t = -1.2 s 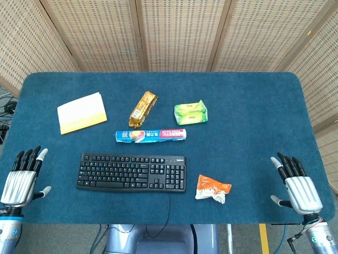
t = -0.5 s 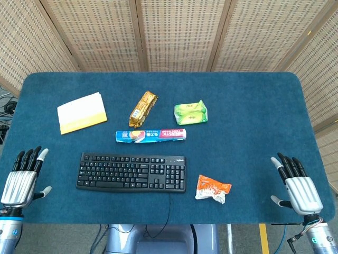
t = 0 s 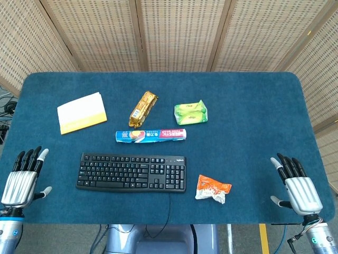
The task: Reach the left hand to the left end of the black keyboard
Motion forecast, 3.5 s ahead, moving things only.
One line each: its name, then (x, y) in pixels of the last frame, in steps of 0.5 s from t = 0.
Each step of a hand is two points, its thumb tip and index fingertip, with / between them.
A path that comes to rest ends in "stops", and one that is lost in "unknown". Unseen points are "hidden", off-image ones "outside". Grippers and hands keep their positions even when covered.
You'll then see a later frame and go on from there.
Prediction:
left robot hand: (50, 188)/(47, 150) (53, 175)/(56, 149) (61, 177)/(72, 156) (70, 178)/(80, 162) (77, 178)/(87, 164) (79, 178)/(89, 164) stops

